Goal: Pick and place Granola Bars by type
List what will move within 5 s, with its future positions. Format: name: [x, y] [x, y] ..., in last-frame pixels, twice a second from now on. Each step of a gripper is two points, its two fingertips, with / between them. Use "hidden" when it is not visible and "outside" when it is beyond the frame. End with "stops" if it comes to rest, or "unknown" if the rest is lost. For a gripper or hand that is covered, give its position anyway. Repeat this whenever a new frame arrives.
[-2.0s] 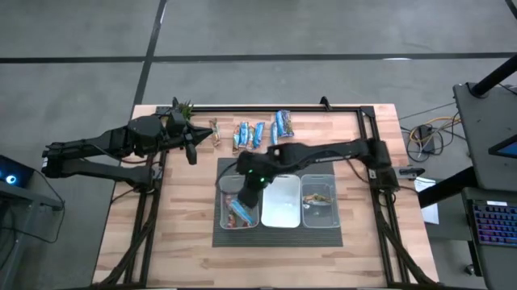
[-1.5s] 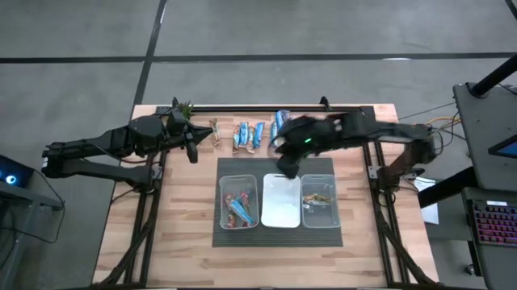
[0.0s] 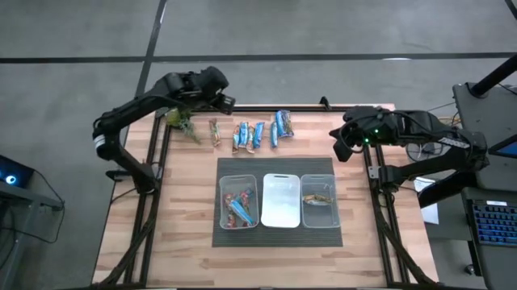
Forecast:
tan wrapped granola bar: [215, 132] [215, 132] [215, 132] [215, 132] [215, 132] [215, 132] [217, 131] [217, 131] [218, 128] [219, 124] [221, 117]
robot's left gripper: [212, 98]/[220, 101] [219, 109]/[227, 110] [215, 107]/[223, 108] [210, 113]/[218, 113] [212, 124]/[220, 124] [211, 133]/[218, 132] [214, 132]/[221, 131] [214, 134]/[221, 133] [214, 135]/[217, 134] [216, 135]/[217, 135] [221, 121]/[222, 121]

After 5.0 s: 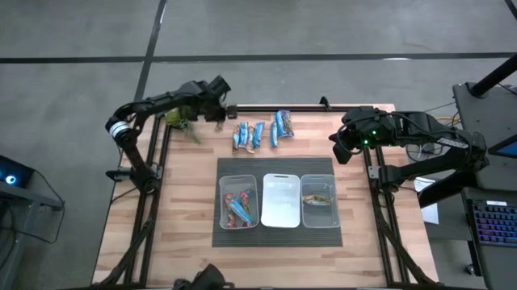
tan wrapped granola bar: [221, 117] [225, 92] [230, 94] [240, 100] [251, 121] [262, 153] [263, 155] [271, 141] [302, 149] [316, 149] [327, 154]
robot's left gripper: [221, 121]/[222, 121] [227, 94]/[228, 94] [230, 96]/[231, 96] [240, 102]/[241, 102] [254, 124]/[254, 125] [265, 156]/[265, 157] [265, 155]/[265, 157] [274, 145]/[274, 146] [303, 150]/[303, 152] [316, 149]/[316, 151] [331, 152]/[331, 154]
robot's right gripper: [330, 138]/[330, 138] [342, 140]/[342, 140] [369, 133]/[369, 133] [380, 131]/[380, 131] stops

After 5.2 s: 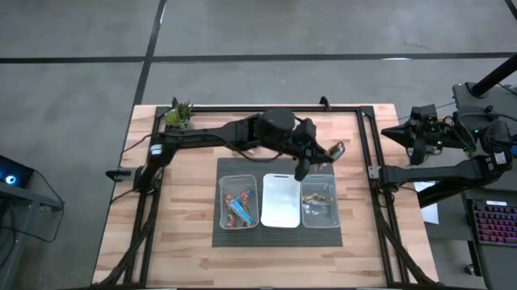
tan wrapped granola bar: [331, 155] [329, 174] [327, 182] [324, 186] [321, 189] stops
robot's left gripper: [332, 158]/[332, 159] [328, 177]/[328, 178] [327, 185]/[327, 186] [322, 191]/[322, 192] [318, 190]/[319, 191] [315, 189]/[316, 193] [316, 189]/[316, 192] [317, 189]/[317, 189] [314, 173]/[314, 173] [303, 148]/[303, 148] [272, 132]/[272, 132]

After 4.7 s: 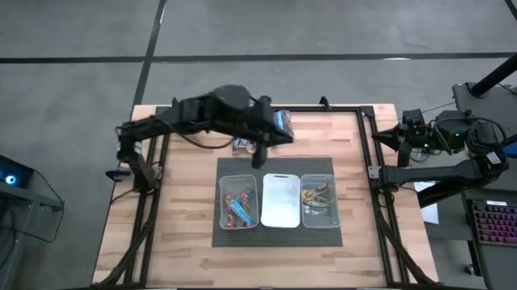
robot's left gripper: [292, 140]/[292, 140] [268, 130]/[268, 130] [257, 135]/[257, 135] [243, 132]/[243, 132] [239, 122]/[239, 122] [238, 121]/[238, 121] [232, 122]/[232, 122] [227, 119]/[227, 119] stops
robot's right gripper: [371, 136]/[371, 136] [370, 136]/[370, 136] [368, 138]/[368, 138] [362, 137]/[362, 137] [350, 133]/[350, 133] [335, 118]/[335, 118] [318, 110]/[325, 107] [301, 105]/[312, 102] [290, 113]/[300, 110] [287, 121]/[297, 118] [284, 122]/[294, 119]

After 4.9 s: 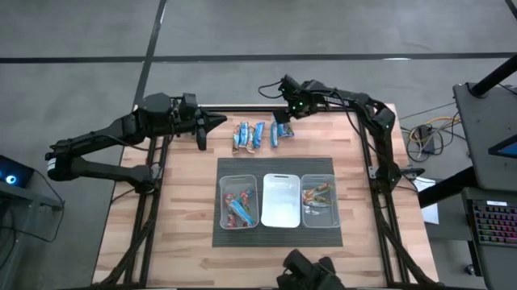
dark purple wrapped granola bar: [288, 123] [288, 123] [288, 123] [289, 123] [289, 123] [289, 122] [289, 118] [274, 138] [280, 177] [281, 182] [281, 187]
robot's right gripper: [284, 121]/[294, 118] [283, 124]/[293, 122] [283, 125]/[292, 122] [285, 124]/[290, 123] [287, 124]/[288, 123] [290, 124]/[290, 123] [288, 118]/[288, 118] [278, 148]/[278, 148] [283, 180]/[283, 179] [281, 185]/[282, 184] [281, 185]/[282, 184]

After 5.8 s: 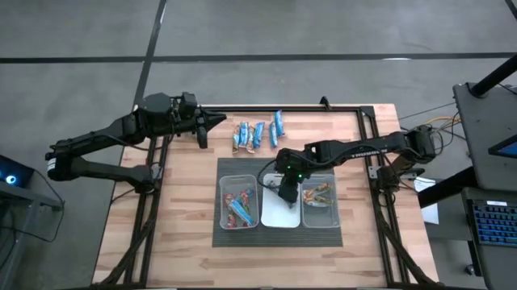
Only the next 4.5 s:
robot's left gripper: [226, 116]/[226, 116] [224, 113]/[227, 119] [224, 114]/[227, 119] [221, 105]/[225, 110] [230, 102]/[236, 107] [230, 110]/[239, 113] [232, 124]/[241, 127] [231, 129]/[239, 132] [227, 135]/[236, 137] [232, 133]/[241, 136]
robot's right gripper: [279, 188]/[281, 182] [278, 182]/[281, 173] [293, 150]/[294, 146] [314, 126]/[316, 123] [317, 130]/[321, 123] [317, 128]/[322, 121] [319, 129]/[324, 122] [319, 134]/[324, 127] stops

